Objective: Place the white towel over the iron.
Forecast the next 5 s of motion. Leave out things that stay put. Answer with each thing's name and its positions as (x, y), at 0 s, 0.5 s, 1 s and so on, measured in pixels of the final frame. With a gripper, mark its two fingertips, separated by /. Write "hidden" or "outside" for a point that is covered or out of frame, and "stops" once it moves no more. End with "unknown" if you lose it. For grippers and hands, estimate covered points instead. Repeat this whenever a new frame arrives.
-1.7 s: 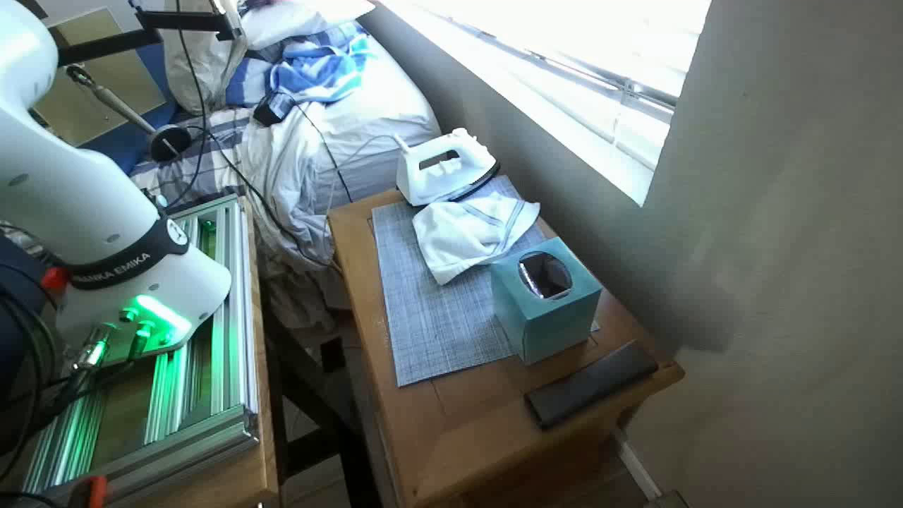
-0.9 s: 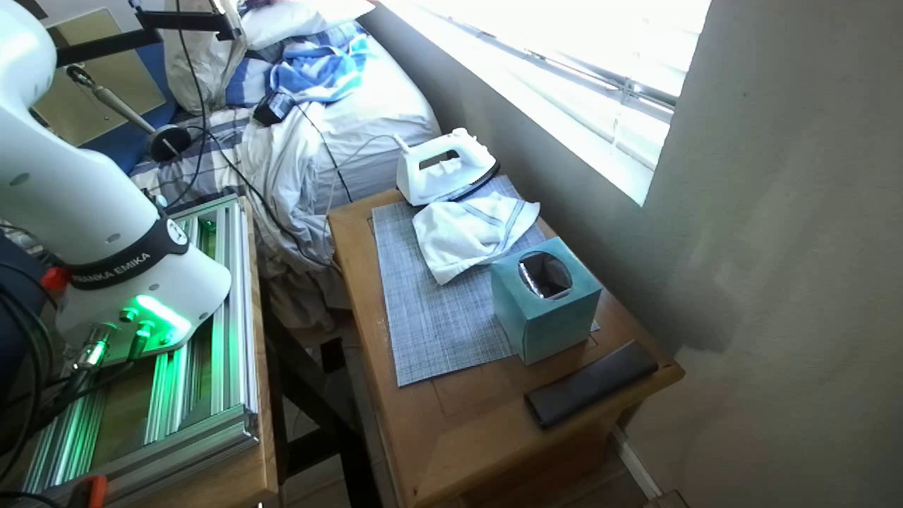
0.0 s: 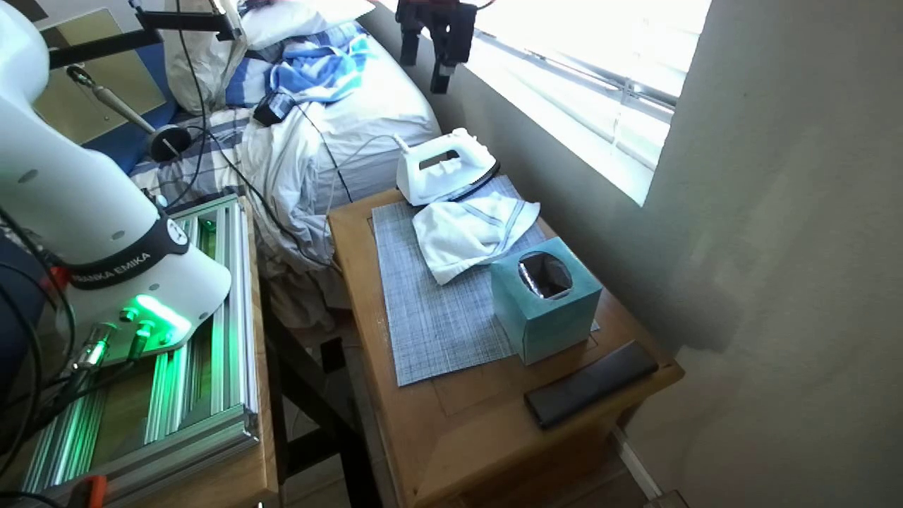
gripper: (438, 92)/(410, 67) (448, 172)/(425, 144) (454, 174)/(431, 145) (459, 194)/(435, 163) (500, 202)/(471, 176) (514, 198)/(484, 173) (526, 211)/(501, 184) (533, 214)/(510, 188) (534, 217)/(515, 193) (539, 222)/(519, 197) (536, 222)/(526, 210)

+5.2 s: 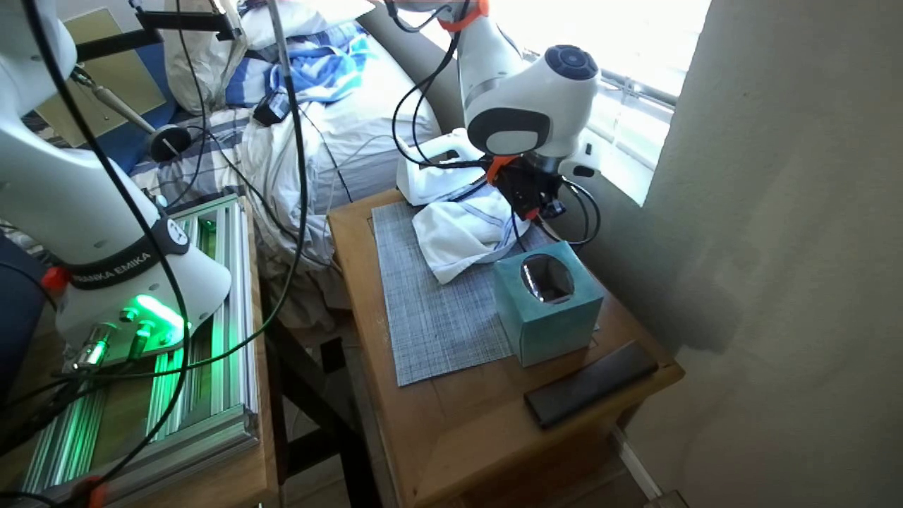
white striped towel: (468, 234) (468, 232) (465, 227) (458, 202) (462, 174) (467, 165) (440, 119) (413, 73) (387, 44) (389, 48) (415, 66)
gripper: (534, 219)/(530, 214) (530, 204)/(529, 203) (520, 181)/(519, 180) (491, 150)/(489, 149) (471, 89)/(469, 88) (464, 86)/(462, 85) outside outside outside outside outside

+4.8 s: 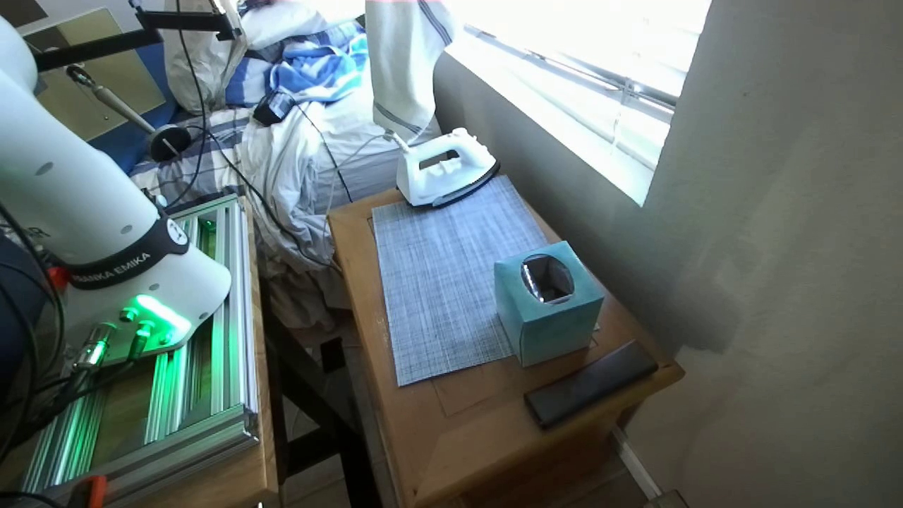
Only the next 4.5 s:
white striped towel: (406, 56) (429, 79) (449, 102) (453, 124) (453, 141) (454, 152) (454, 159) (454, 165) stops
gripper: outside outside (438, 6)/(436, 5) (442, 55)/(441, 55) (432, 95)/(430, 95) (459, 145)/(457, 145) (469, 182)/(467, 182) (453, 206)/(441, 201) (472, 173)/(435, 159) unknown

